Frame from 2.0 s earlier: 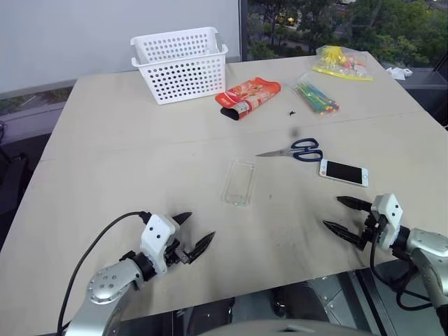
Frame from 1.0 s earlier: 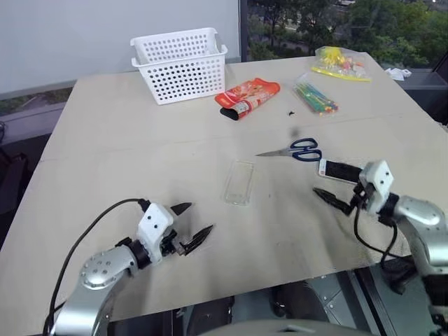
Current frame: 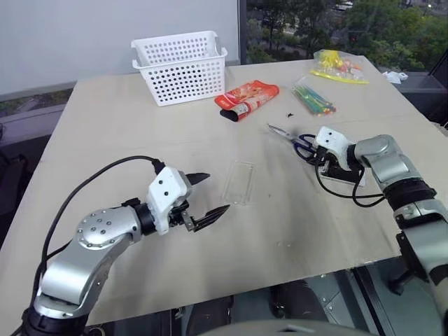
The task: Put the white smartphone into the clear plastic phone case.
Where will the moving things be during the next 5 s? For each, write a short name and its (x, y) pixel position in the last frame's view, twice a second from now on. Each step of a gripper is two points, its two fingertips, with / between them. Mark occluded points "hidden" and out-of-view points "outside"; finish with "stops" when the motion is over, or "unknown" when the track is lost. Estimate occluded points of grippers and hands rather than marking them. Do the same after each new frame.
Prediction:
blue-handled scissors: (298, 143) (294, 142) hidden (324, 110) (323, 113) (331, 116) (335, 119) (335, 116) (331, 116) (327, 114) (327, 115)
clear plastic phone case: (239, 183) (236, 183) (238, 184) (242, 183) (246, 181) (254, 183) (253, 182) (269, 183) (274, 188) (269, 189) (270, 190)
white smartphone: (342, 173) (339, 172) (343, 172) (349, 174) (348, 173) (355, 176) (358, 179) (358, 178) (356, 177) (352, 175) (352, 175)
left gripper: (211, 175)/(230, 204) (212, 167)/(234, 193) (207, 159)/(230, 183) (195, 165)/(211, 191) (239, 162)/(234, 193) (253, 174)/(243, 194) (255, 178)/(250, 192) (280, 190)/(281, 195) (289, 194)/(290, 200) (262, 179)/(268, 210) (247, 178)/(259, 213)
right gripper: (309, 148)/(305, 159) (307, 132)/(304, 140) (303, 115)/(298, 126) (288, 134)/(279, 158) (304, 183)/(293, 207) (311, 181)/(298, 204) (316, 184)/(303, 207) (328, 180)/(314, 202) (340, 176)/(326, 197) (367, 171)/(353, 190) (363, 167)/(351, 183)

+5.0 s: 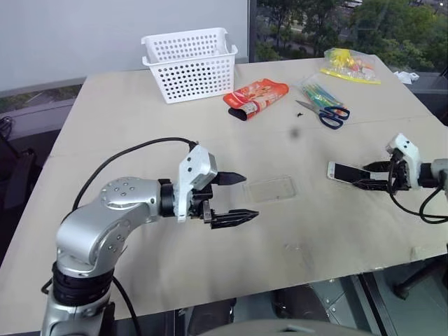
blue-handled scissors: (327, 115) (327, 116) (317, 116) (312, 116) (316, 113) (322, 111) (321, 111) stops
clear plastic phone case: (270, 190) (269, 190) (263, 190) (260, 190) (263, 189) (266, 192) stops
white smartphone: (352, 175) (346, 178) (334, 177) (328, 174) (319, 173) (291, 176) (288, 177) stops
left gripper: (247, 178)/(259, 213) (242, 177)/(255, 210) (243, 178)/(256, 211) (239, 174)/(253, 205) (243, 172)/(254, 197) (264, 170)/(264, 174) (273, 176)/(273, 178) (272, 182)/(272, 185) (272, 188)/(272, 190) (272, 183)/(272, 186) (273, 172)/(273, 175)
right gripper: (363, 167)/(351, 183) (361, 179)/(354, 198) (344, 180)/(327, 194) (339, 178)/(323, 187) (330, 172)/(319, 187) (298, 164)/(302, 189) (293, 163)/(301, 187) stops

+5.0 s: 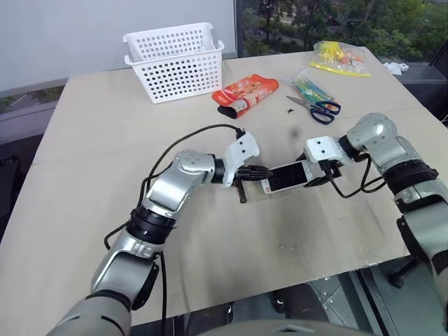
blue-handled scissors: (317, 110) (318, 110) (318, 112) (316, 115) (317, 112) (324, 112) (328, 113) stops
clear plastic phone case: (266, 191) (267, 191) (269, 192) (269, 192) (268, 191) (271, 192) (272, 193) (271, 193) (270, 195) (270, 199) (273, 198)
white smartphone: (286, 176) (284, 182) (286, 183) (285, 184) (284, 184) (281, 188) (273, 192) (271, 192) (270, 194) (270, 198) (273, 197)
left gripper: (273, 172)/(273, 175) (273, 183)/(273, 186) (276, 183)/(276, 186) (271, 181)/(271, 184) (260, 178)/(260, 181) (250, 185)/(250, 188) (245, 189)/(245, 192) (245, 189)/(245, 191) (244, 192)/(244, 195) (243, 199)/(243, 202) (250, 196)/(250, 199)
right gripper: (295, 161)/(304, 187) (293, 166)/(302, 191) (290, 169)/(302, 197) (300, 166)/(310, 188) (316, 176)/(317, 180) (307, 178)/(308, 182) (295, 183)/(296, 187) (295, 184)/(295, 187) (294, 188)/(295, 191) (294, 190)/(295, 193) (298, 189)/(299, 191)

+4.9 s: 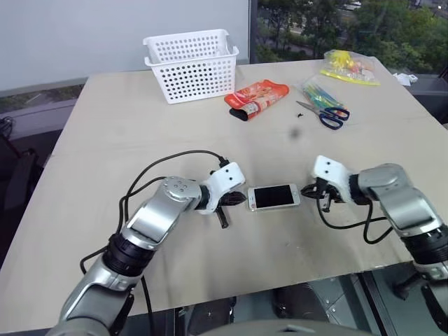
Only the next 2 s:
blue-handled scissors: (327, 116) (323, 113) (317, 119) (308, 123) (306, 123)
clear plastic phone case: (274, 198) (271, 199) (265, 199) (260, 198) (260, 195)
white smartphone: (274, 197) (271, 197) (265, 198) (260, 197) (260, 195)
left gripper: (246, 197)/(246, 200) (266, 193)/(266, 196) (260, 202)/(260, 205) (254, 206)/(254, 208) (252, 205)/(252, 208)
right gripper: (300, 190)/(301, 193) (288, 181)/(289, 184) (284, 190)/(285, 193) (279, 191)/(279, 193) (278, 188)/(278, 190)

